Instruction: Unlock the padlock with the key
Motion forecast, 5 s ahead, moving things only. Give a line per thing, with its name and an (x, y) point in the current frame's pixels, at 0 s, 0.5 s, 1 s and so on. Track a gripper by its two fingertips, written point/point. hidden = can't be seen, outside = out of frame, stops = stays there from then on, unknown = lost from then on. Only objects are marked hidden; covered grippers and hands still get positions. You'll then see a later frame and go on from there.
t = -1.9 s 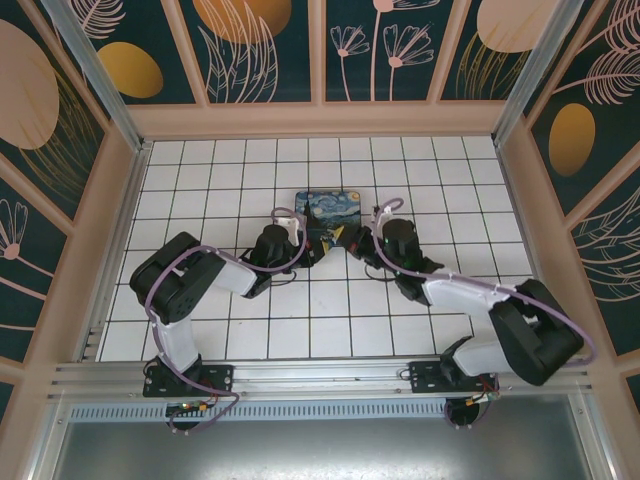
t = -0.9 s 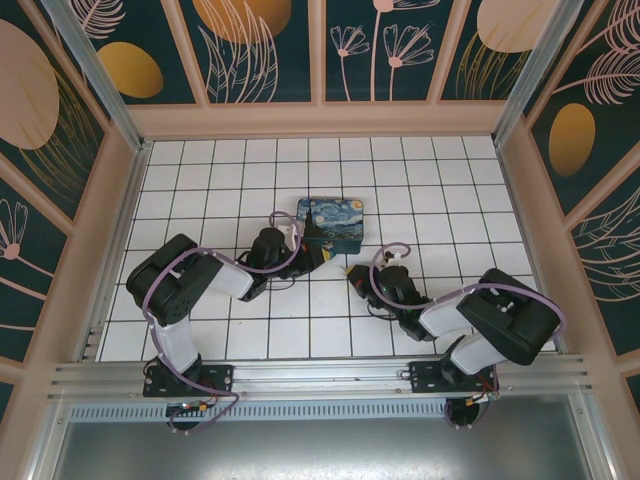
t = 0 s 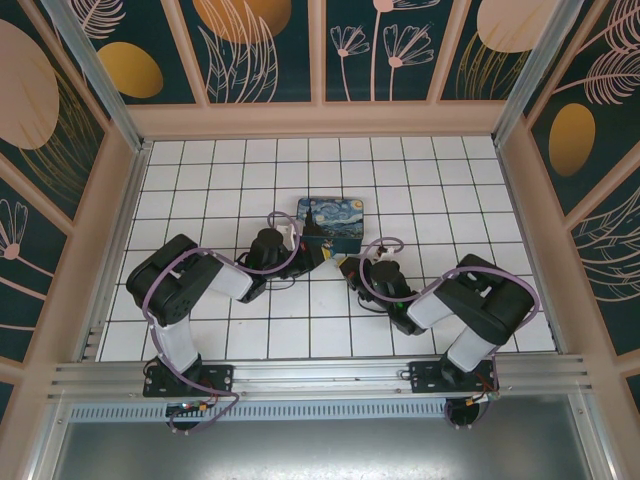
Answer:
Starry Night tin box: (330, 224) (330, 224) (330, 222) (329, 221) (329, 220) (329, 220) (329, 220) (329, 220) (327, 218) (322, 215) (316, 212)
small blue padlock: (328, 249) (328, 248) (328, 245) (327, 243) (327, 241) (328, 242) (328, 242) (327, 242) (325, 239) (321, 236) (319, 234)
small silver keys: (335, 259) (335, 256) (334, 253) (333, 249) (333, 247) (335, 246) (336, 246) (334, 245) (333, 243) (329, 240) (326, 236)
robot's left gripper: (327, 255)/(328, 254) (327, 254)/(327, 254) (326, 253)/(326, 253) (326, 244)/(326, 244) (326, 244)/(326, 244) (327, 245)/(327, 245) (327, 246)/(328, 245) (326, 245)/(326, 245) (324, 242)/(325, 242) (321, 240)/(322, 240) (318, 238)/(319, 238)
robot's right gripper: (341, 261)/(341, 262) (342, 258)/(342, 258) (341, 256)/(341, 256) (339, 248)/(339, 248) (338, 248)/(338, 248) (341, 248)/(341, 248) (343, 246)/(343, 246) (341, 246)/(341, 246) (338, 242)/(338, 242) (334, 238)/(334, 238) (331, 231)/(331, 232)

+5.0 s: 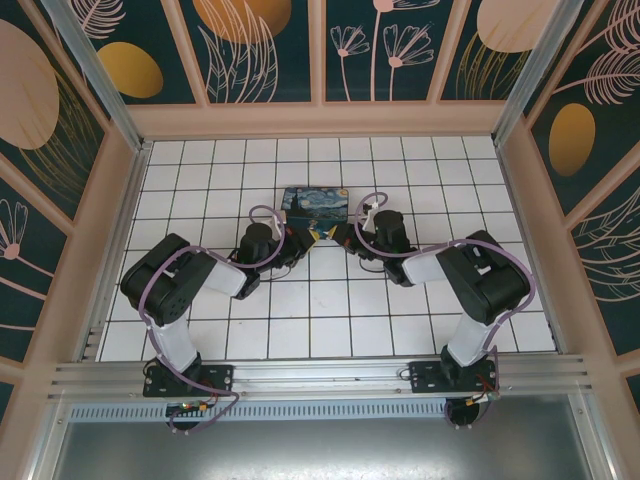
Starry Night tin box: (316, 212) (313, 213) (311, 213) (309, 213) (306, 215) (305, 217) (303, 219) (299, 222) stops
small blue padlock: (319, 234) (317, 235) (315, 235) (315, 230) (309, 229) (308, 236) (307, 241) (302, 244) (299, 245) stops
small silver keys: (326, 236) (324, 236) (323, 235) (322, 232) (317, 232) (317, 236) (314, 241) (308, 246) (304, 249) stops
robot's left gripper: (318, 238)/(319, 238) (315, 239)/(315, 239) (316, 238)/(316, 237) (316, 233)/(316, 232) (332, 253)/(332, 253) (326, 252)/(328, 250) (299, 246)/(309, 237) (292, 257)/(301, 247) (292, 254)/(298, 247) (293, 252)/(299, 245) (297, 244)/(297, 243)
robot's right gripper: (331, 231)/(331, 232) (326, 233)/(326, 233) (328, 233)/(328, 233) (327, 226)/(327, 226) (320, 224)/(320, 224) (323, 234)/(323, 234) (319, 238)/(319, 238) (312, 244)/(312, 244) stops

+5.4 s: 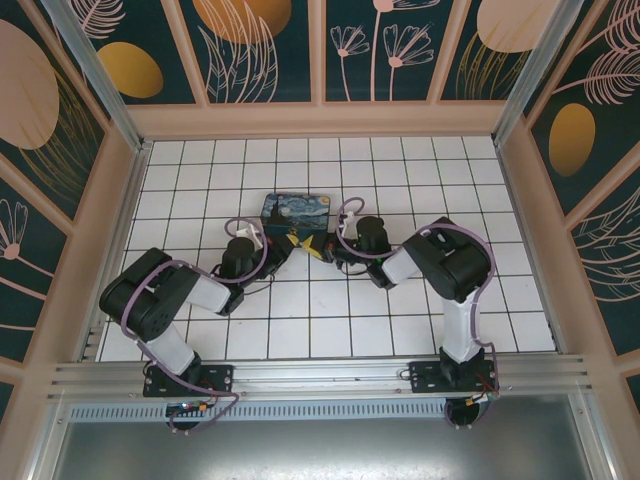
small blue padlock: (296, 240) (293, 239) (296, 249) (298, 249) (299, 249) stops
small silver keys: (301, 246) (299, 247) (305, 258) (306, 259) hidden hidden hidden hidden (314, 261) (314, 261) hidden
robot's left gripper: (295, 241)/(295, 241) (292, 241)/(292, 240) (296, 252)/(296, 251) (299, 252)/(300, 252) (302, 253)/(303, 252) (303, 254)/(303, 253) (303, 250)/(304, 250) (303, 249)/(303, 249) (305, 253)/(305, 253) stops
robot's right gripper: (304, 243)/(304, 243) (301, 241)/(302, 244) (310, 248)/(320, 258) (306, 267)/(326, 264) (318, 278)/(336, 269) (311, 263)/(328, 255) (310, 256)/(315, 253) (308, 257)/(310, 256) (318, 256)/(331, 252) (316, 264)/(332, 256) (313, 263)/(327, 255)

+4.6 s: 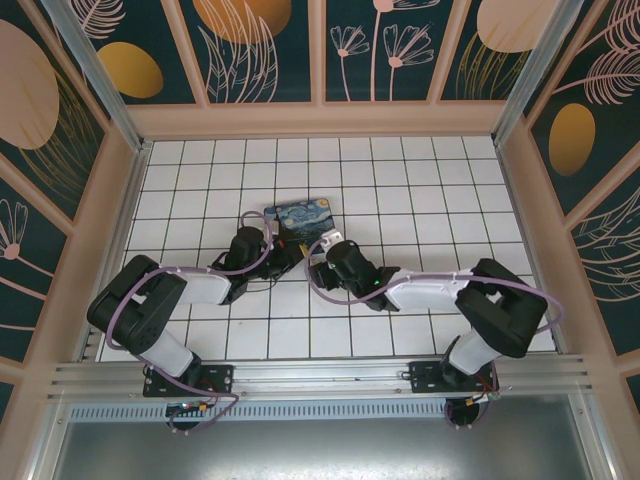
small blue padlock: (304, 252) (303, 250) (304, 251) (304, 258) (303, 265) (304, 266) (305, 265) (306, 264) stops
small silver keys: (314, 261) hidden hidden (310, 266) (309, 274) (310, 275) (311, 276) (311, 275) (312, 274) stops
robot's left gripper: (305, 253)/(306, 253) (305, 254)/(306, 254) (305, 251)/(306, 251) (303, 265)/(303, 265) (301, 268)/(303, 268) (291, 263)/(303, 257) (280, 251)/(302, 242) (282, 256)/(302, 249) (274, 259)/(295, 252) (271, 264)/(292, 256) (272, 264)/(292, 257)
robot's right gripper: (315, 266)/(331, 257) (312, 261)/(325, 254) (313, 257)/(314, 257) (321, 257)/(331, 254) (313, 272)/(326, 270) (308, 265)/(321, 265) (311, 248)/(325, 250) (311, 262)/(324, 262) (313, 264)/(326, 264) (312, 262)/(323, 262) (302, 261)/(311, 260)

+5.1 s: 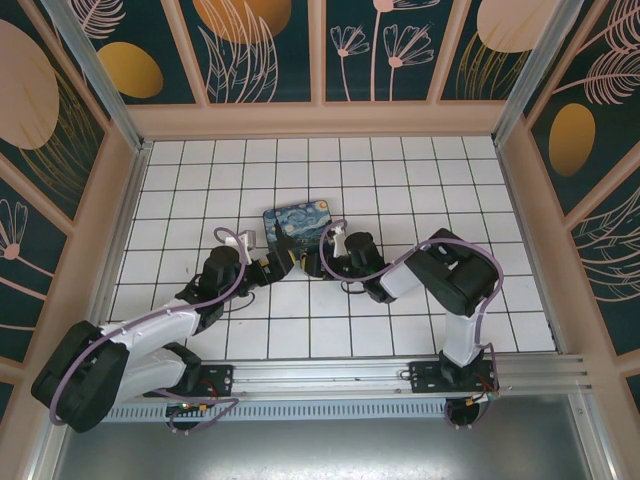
small silver keys: (308, 270) (307, 271) (309, 272) (311, 273) (311, 273) (313, 271) (314, 268) (314, 265) stops
robot's left gripper: (272, 264)/(292, 257) (275, 268)/(295, 262) (282, 271)/(298, 269) (290, 268)/(306, 269) (290, 264)/(306, 265) (297, 259)/(312, 261) (301, 257)/(311, 257) (303, 258)/(309, 258) (305, 256)/(307, 256) (306, 259)/(308, 259) (312, 258)/(313, 258)
robot's right gripper: (303, 262)/(311, 261) (306, 264)/(310, 264) (309, 262)/(315, 263) (315, 224)/(320, 225) (310, 218)/(315, 219) (309, 217)/(313, 217) (308, 216)/(313, 217) (308, 216)/(313, 217) (308, 215)/(312, 216) (312, 219)/(317, 219) (325, 258)/(335, 261)

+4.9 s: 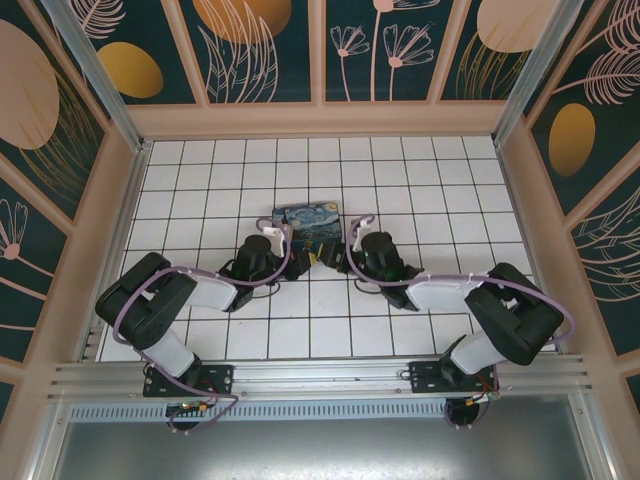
robot's right gripper: (321, 247)/(332, 250) (331, 261)/(339, 266) (332, 254)/(338, 259) (329, 259)/(332, 262) (328, 257)/(328, 257) (327, 255)/(327, 255) (321, 251)/(321, 251) (324, 254)/(329, 260) (326, 259)/(342, 260) (328, 275)/(347, 268) (319, 263)/(336, 255)

